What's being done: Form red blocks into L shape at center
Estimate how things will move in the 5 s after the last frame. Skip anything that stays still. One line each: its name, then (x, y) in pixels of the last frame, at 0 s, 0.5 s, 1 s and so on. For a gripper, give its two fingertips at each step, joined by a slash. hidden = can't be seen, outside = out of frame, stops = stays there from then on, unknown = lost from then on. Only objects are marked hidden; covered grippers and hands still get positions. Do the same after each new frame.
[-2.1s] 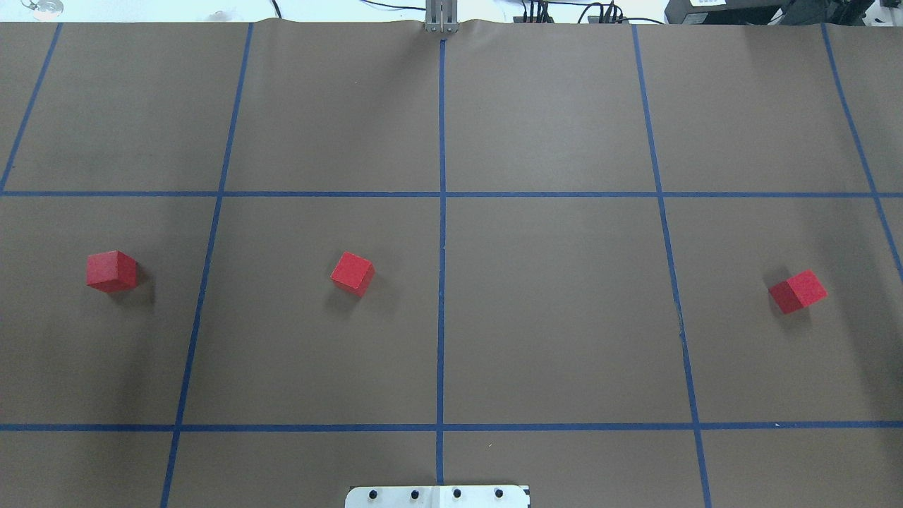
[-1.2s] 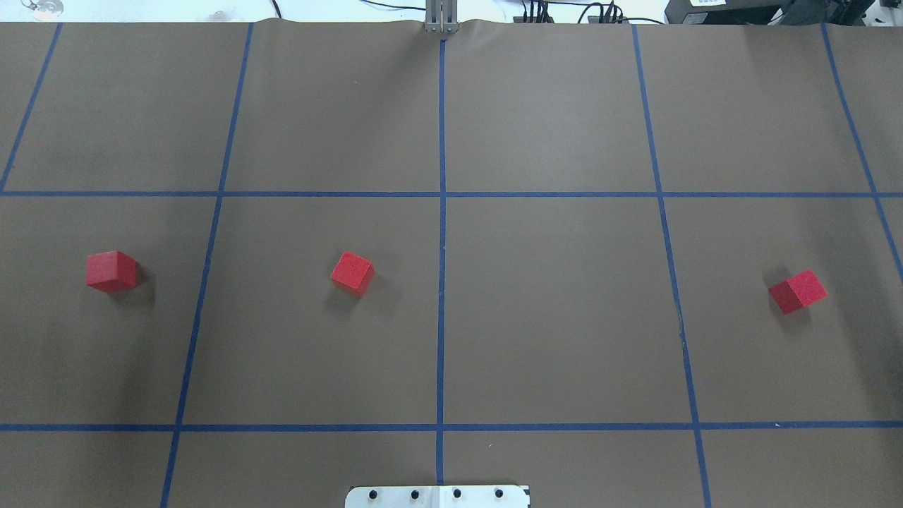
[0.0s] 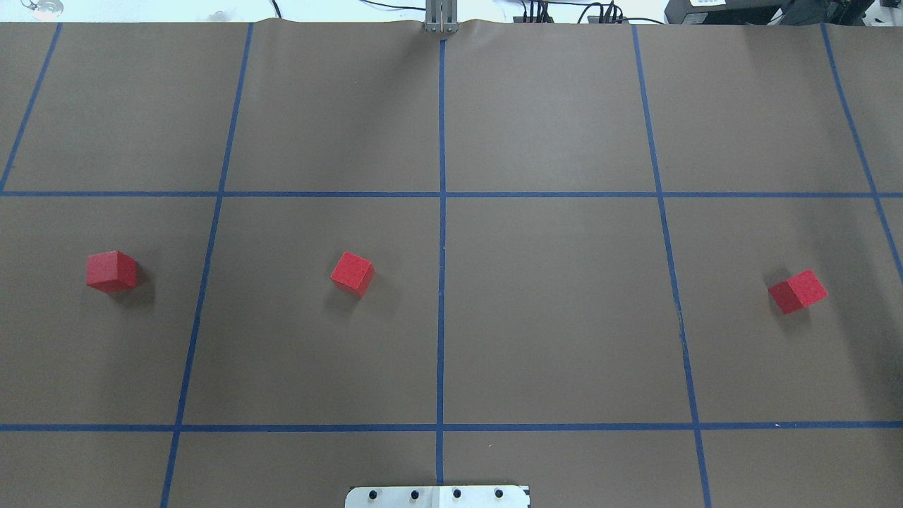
red cube: (353, 274) (353, 274) (353, 274) (353, 274) (353, 274) (353, 274) (353, 274) (354, 274) (384, 250) (419, 224) (432, 197)
robot's left gripper: outside (58, 134)/(118, 146) (225, 209)/(284, 218) (300, 234)/(355, 246) (321, 242)/(371, 257) (323, 254)/(372, 270) (328, 268)/(376, 284) (334, 274)/(374, 288) (351, 274)/(380, 280) (401, 233)/(432, 235) (417, 200)/(447, 201)

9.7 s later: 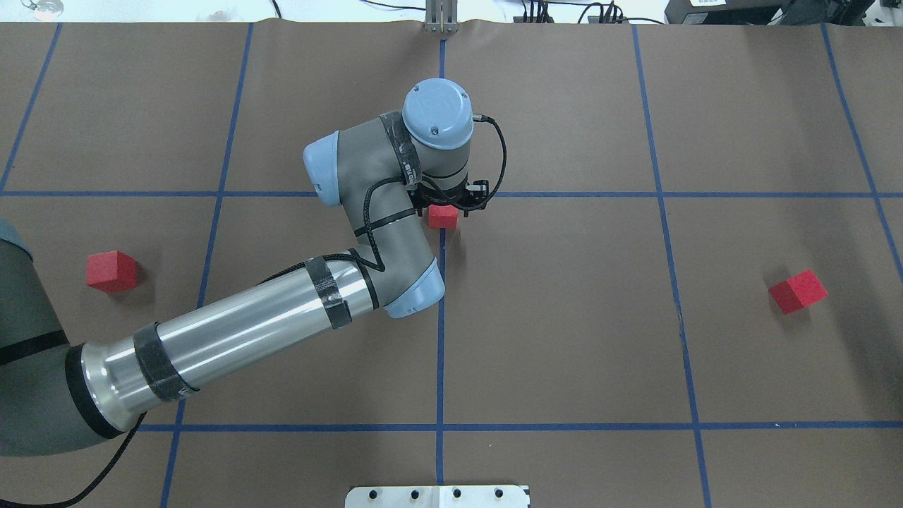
red cube: (797, 292) (797, 292) (797, 292) (797, 292) (797, 292) (797, 292) (795, 293) (784, 289) (755, 250) (658, 211) (530, 237)
robot's left gripper: (424, 211)/(463, 212) (415, 179)/(466, 178) (391, 152)/(446, 150) (355, 155)/(411, 152) (344, 159)/(400, 156) (341, 163)/(396, 160) (338, 170)/(393, 167) (328, 178)/(381, 175) (319, 177)/(372, 174) (279, 169)/(332, 166) (265, 163)/(318, 158)
robot's right gripper: outside outside (890, 228)/outside (836, 258)/(880, 243) (800, 294)/(844, 279) (781, 301)/(825, 285) (772, 306)/(813, 290) (774, 304)/(798, 294) (737, 262)/(762, 253) (644, 206)/(674, 199) (494, 252)/(529, 249)

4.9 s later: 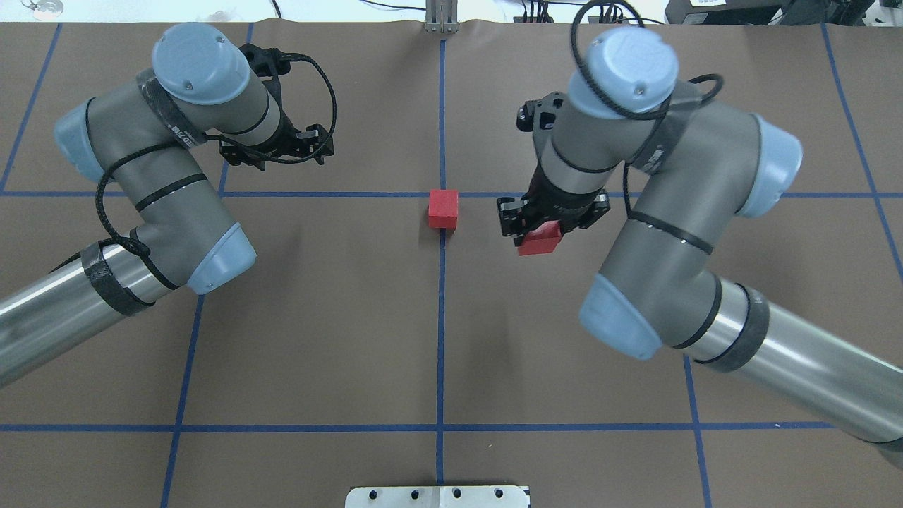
red cube: (539, 234) (479, 253) (425, 270) (432, 263) (437, 253) (438, 246) (445, 235) stops
robot's left gripper: (266, 164)/(320, 160) (260, 162)/(313, 157) (258, 160)/(310, 155) (256, 157)/(307, 151) (239, 144)/(292, 140) (136, 131)/(191, 139) (116, 129)/(171, 138) stops
robot's right gripper: (517, 241)/(551, 238) (409, 276)/(443, 274) (409, 276)/(441, 274) (416, 268)/(447, 268) (421, 257)/(452, 258) (422, 251)/(452, 252) (430, 237)/(460, 239) stops

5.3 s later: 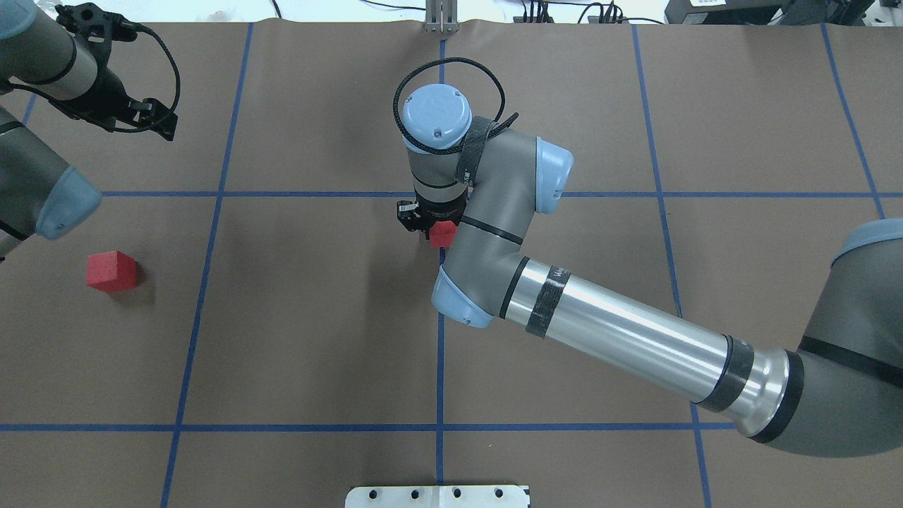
robot's left gripper: (116, 128)/(171, 136) (116, 128)/(171, 137) (116, 128)/(170, 137) (115, 127)/(170, 136) (110, 124)/(165, 132) (79, 147)/(135, 154) (26, 201)/(84, 199) (64, 244)/(118, 236) (80, 258)/(134, 250) (83, 269)/(137, 262) (87, 270)/(137, 263)
robot's right gripper: (430, 235)/(459, 233) (431, 235)/(460, 233) (431, 235)/(461, 233) (430, 232)/(466, 229) (426, 201)/(472, 199) (439, 142)/(495, 147) (509, 128)/(563, 135) (534, 139)/(588, 145) stops

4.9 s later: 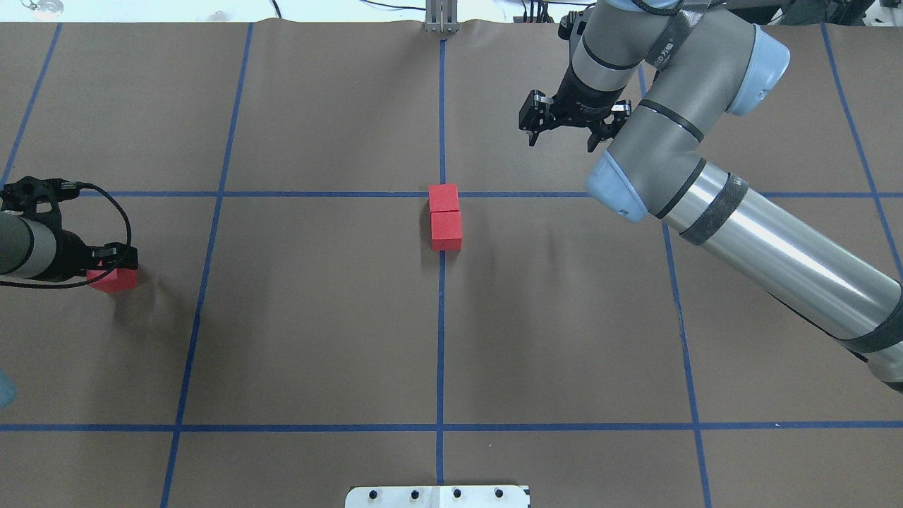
red cube: (113, 272) (118, 268) (145, 233) (173, 205) (179, 179) (184, 132) (174, 106) (138, 84) (91, 64) (60, 47) (122, 63)
robot's left gripper: (85, 270)/(136, 264) (103, 265)/(134, 261) (123, 227)/(154, 221) (157, 202)/(187, 192) (162, 182)/(191, 170) (172, 137)/(200, 122) (169, 115)/(196, 98) (127, 88)/(155, 69) (71, 68)/(101, 52) (43, 50)/(74, 35) (90, 63)/(113, 40)

